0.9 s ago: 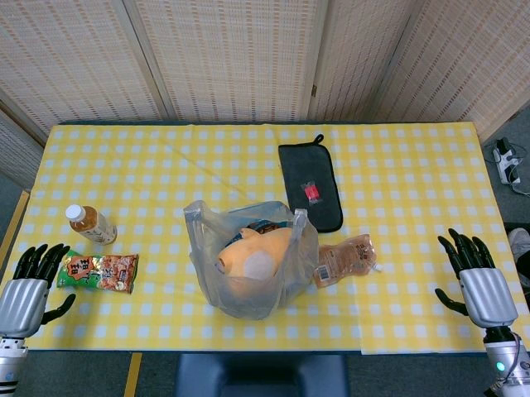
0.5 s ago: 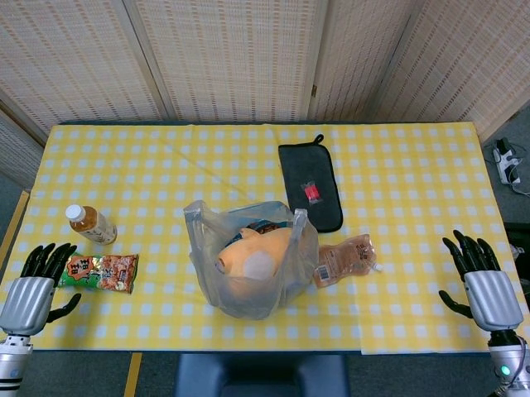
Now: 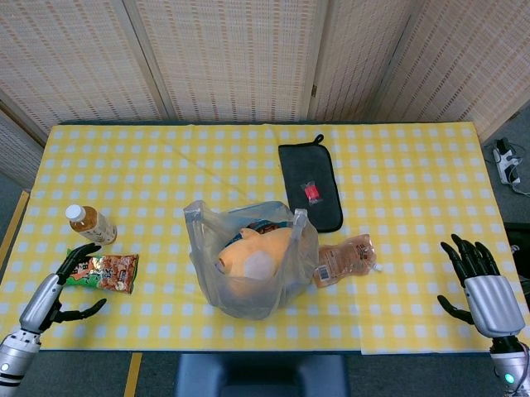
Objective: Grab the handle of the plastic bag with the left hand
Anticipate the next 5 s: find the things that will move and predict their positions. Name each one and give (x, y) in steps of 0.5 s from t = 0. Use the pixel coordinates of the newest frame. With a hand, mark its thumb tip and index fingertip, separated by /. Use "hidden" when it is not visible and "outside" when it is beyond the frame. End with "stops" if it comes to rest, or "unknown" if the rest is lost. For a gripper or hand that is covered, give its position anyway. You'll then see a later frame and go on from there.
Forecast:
left robot hand: (106, 299)/(100, 246) (111, 322)/(147, 253) (132, 310)/(175, 244) (139, 297)/(180, 232) (149, 289)/(190, 222) (160, 289)/(207, 220) (180, 288)/(228, 222) (201, 287)/(246, 221) (219, 294)/(267, 228) (229, 303)/(274, 234) (244, 299)/(289, 233)

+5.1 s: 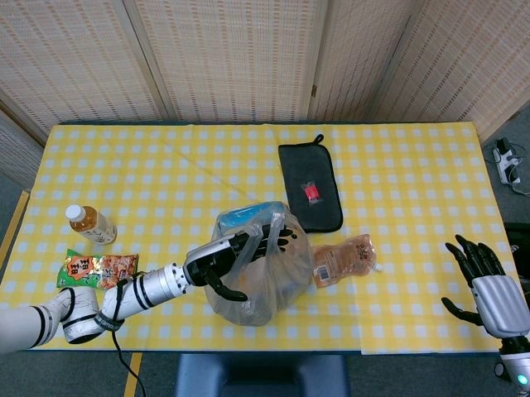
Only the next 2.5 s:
left robot hand: (247, 299)/(292, 232) (258, 295)/(304, 231) (266, 308)/(319, 244) (264, 305)/(313, 249) (253, 289)/(281, 260) (241, 271)/(250, 274)

